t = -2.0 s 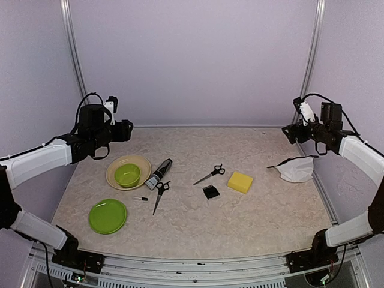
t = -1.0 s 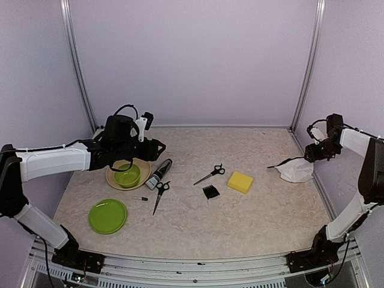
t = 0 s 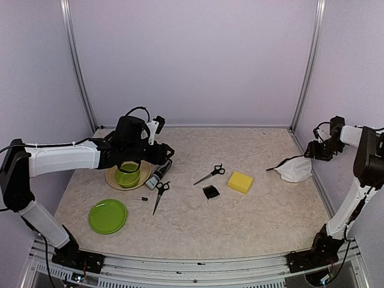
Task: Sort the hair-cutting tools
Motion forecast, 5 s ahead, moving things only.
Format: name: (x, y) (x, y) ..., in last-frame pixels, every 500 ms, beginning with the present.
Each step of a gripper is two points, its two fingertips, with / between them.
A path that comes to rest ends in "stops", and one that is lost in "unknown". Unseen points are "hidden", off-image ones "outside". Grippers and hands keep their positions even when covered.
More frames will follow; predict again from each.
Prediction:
white zippered pouch: (294, 169) (291, 164) (289, 156) (275, 160) (266, 163) (266, 163) (266, 163) (268, 186) (269, 189) stops
robot's left gripper: (160, 147)/(173, 152) (173, 149)/(187, 155) (214, 168)/(227, 173) (234, 169)/(249, 175) (243, 179)/(252, 184) (245, 173)/(252, 177) (248, 171)/(248, 171) (243, 172)/(243, 172) (232, 180)/(242, 185) (226, 176)/(237, 179) (227, 173)/(237, 176)
robot's right gripper: (305, 155)/(316, 157) (300, 148)/(300, 149) (293, 138)/(293, 138) (276, 143)/(276, 143) (275, 143)/(275, 143) (276, 143)/(276, 143) (275, 148)/(275, 148) (277, 152)/(278, 149) (278, 158)/(284, 153) (270, 183)/(277, 175) (273, 187)/(273, 187)

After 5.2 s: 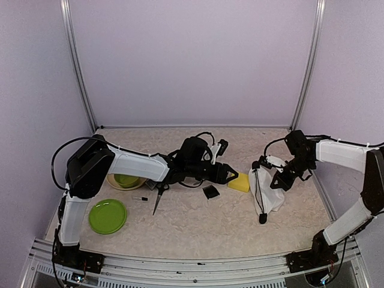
white zippered pouch: (266, 191) (265, 191) (270, 187) (272, 183) (271, 183) (270, 181) (272, 178) (271, 178) (268, 174) (264, 172) (263, 176)
robot's left gripper: (228, 174)/(237, 176) (232, 172)/(241, 174) (225, 178)/(234, 179) (223, 177)/(233, 178) (223, 177)/(232, 179) (222, 178)/(231, 180) (217, 177)/(226, 179) (216, 179)/(227, 183) (198, 176)/(211, 180) (158, 163)/(173, 169) (155, 171)/(166, 176)
robot's right gripper: (272, 187)/(272, 186) (260, 190)/(268, 175) (258, 199)/(268, 180) (271, 192)/(279, 171) (272, 190)/(282, 172) (277, 186)/(281, 178) (282, 169)/(287, 161) (276, 187)/(283, 176) (280, 173)/(280, 173) (275, 170)/(275, 170) (274, 172)/(274, 172)

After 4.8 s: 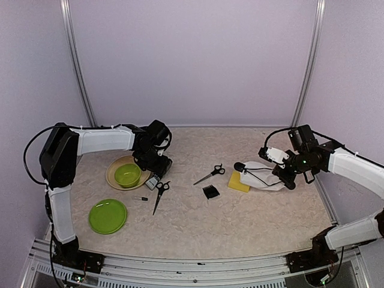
white zippered pouch: (263, 176) (263, 175) (262, 176) (252, 178) (231, 193) (220, 203) (216, 206) (218, 213) (220, 215) (218, 215) (211, 211)
black and silver hair clipper: (158, 174) (159, 175) (161, 172) (173, 155) (201, 165) (231, 191) (243, 198) (244, 201) (236, 209) (224, 211) (221, 212)
robot's left gripper: (153, 168)/(165, 173) (154, 176)/(166, 181) (157, 176)/(165, 179) (171, 148)/(179, 154) (191, 155)/(194, 166) (231, 192)/(231, 205) (243, 195)/(242, 209) (244, 198)/(243, 211) (232, 205)/(232, 217) (217, 210)/(218, 221) (216, 212)/(218, 223)
robot's right gripper: (274, 172)/(274, 172) (274, 172)/(274, 171) (274, 171)/(274, 171) (263, 174)/(263, 174) (238, 183)/(238, 182) (225, 195)/(225, 195) (225, 199)/(225, 199) (227, 205)/(227, 205) (228, 207)/(228, 207) (228, 214)/(227, 212) (242, 218)/(241, 208)

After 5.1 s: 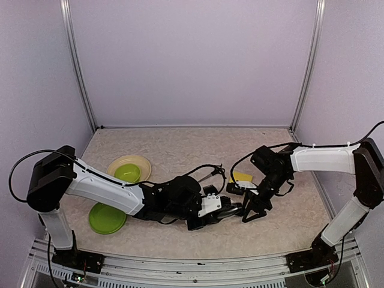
black and silver hair clipper: (221, 212) (218, 213) (216, 213) (214, 212) (213, 212) (211, 211) hidden hidden hidden hidden hidden
robot's left gripper: (215, 211)/(217, 221) (213, 211)/(215, 222) (214, 212)/(216, 222) (219, 208)/(222, 220) (227, 210)/(230, 220) (218, 203)/(221, 213) (210, 203)/(212, 215) (225, 194)/(231, 218) (229, 203)/(232, 219) (229, 207)/(230, 213) (221, 199)/(225, 220)
robot's right gripper: (244, 221)/(243, 211) (245, 217)/(245, 208) (239, 214)/(239, 210) (236, 213)/(236, 213) (236, 214)/(236, 213) (237, 214)/(237, 214) (239, 216)/(239, 216) stops

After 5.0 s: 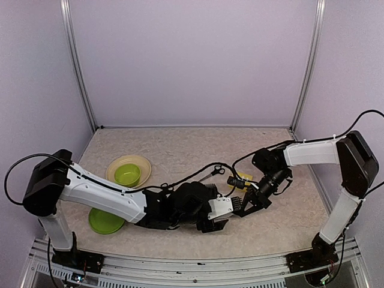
white zippered pouch: (210, 206) (210, 207) (210, 207) (213, 205) (217, 198) stops
robot's left gripper: (221, 197)/(227, 221) (181, 172)/(195, 186) (169, 201)/(179, 208) (184, 211)/(184, 211) (188, 199)/(188, 199) (182, 193)/(189, 195) (162, 183)/(171, 186) (162, 172)/(168, 174) (154, 175)/(160, 178) (158, 184)/(163, 187) (160, 185)/(163, 188)
robot's right gripper: (240, 215)/(240, 215) (243, 212)/(243, 212) (243, 211)/(243, 211) (245, 209)/(245, 209) (253, 205)/(253, 205) (252, 205)/(251, 202) (259, 174)/(261, 168) (256, 171)/(258, 166) stops

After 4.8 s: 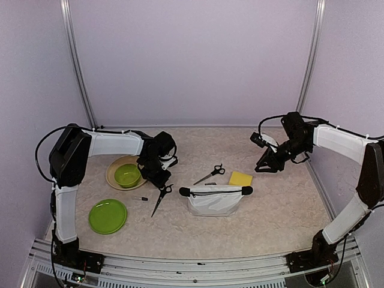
black-handled scissors: (161, 197) (164, 198) (164, 186) (173, 188) (178, 192) (178, 195) (176, 196) (176, 197) (191, 186) (209, 172) (209, 172)
robot's left gripper: (158, 184)/(163, 187) (162, 188)/(162, 188) (162, 174)/(162, 174) (174, 178)/(174, 178) (181, 182)/(181, 182) (183, 185)/(183, 185) (184, 187)/(184, 187) (174, 168)/(179, 170) (167, 135)/(173, 145) (183, 157)/(190, 169) (185, 164)/(190, 173)
robot's right gripper: (256, 170)/(258, 165) (256, 170)/(258, 166) (241, 146)/(241, 139) (198, 173)/(194, 161) (192, 183)/(184, 169) (189, 184)/(184, 177) (188, 186)/(184, 180) (190, 187)/(189, 185) (221, 171)/(221, 170) (226, 168)/(225, 166) (224, 168)/(223, 167)

